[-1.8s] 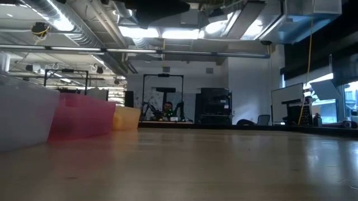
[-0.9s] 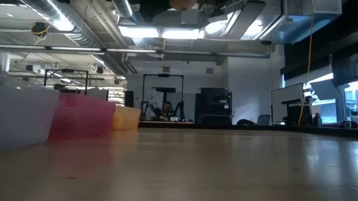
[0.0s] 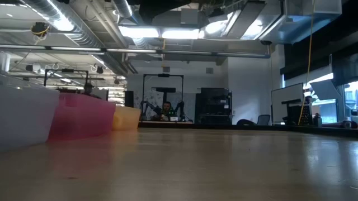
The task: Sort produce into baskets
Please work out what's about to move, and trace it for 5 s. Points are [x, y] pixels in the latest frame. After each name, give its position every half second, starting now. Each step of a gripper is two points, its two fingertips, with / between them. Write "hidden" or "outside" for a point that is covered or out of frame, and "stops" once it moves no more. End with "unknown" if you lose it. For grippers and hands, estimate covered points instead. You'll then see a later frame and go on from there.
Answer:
robot's left gripper: outside outside outside [89, 15]/outside outside outside outside outside outside [41, 47]/[8, 11] [105, 36]/[91, 20]
robot's right gripper: outside outside outside [234, 22]/[228, 32] [234, 35]/[228, 43] [235, 41]/[229, 48] stops

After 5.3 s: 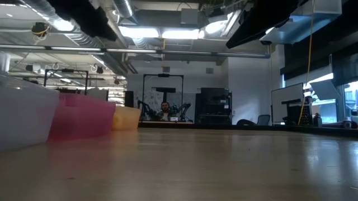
robot's left gripper: [115, 37]/[106, 28] [106, 54]/[102, 49] [90, 50]/[88, 48] [83, 44]/[83, 43] [83, 43]/[83, 43] [82, 43]/[82, 43] [81, 36]/[80, 36] stops
robot's right gripper: [234, 42]/[228, 48] [233, 41]/[227, 47] [229, 38]/[228, 40] [240, 42]/[240, 42] [273, 43]/[273, 43] [281, 52]/[281, 52] [284, 55]/[284, 55] stops

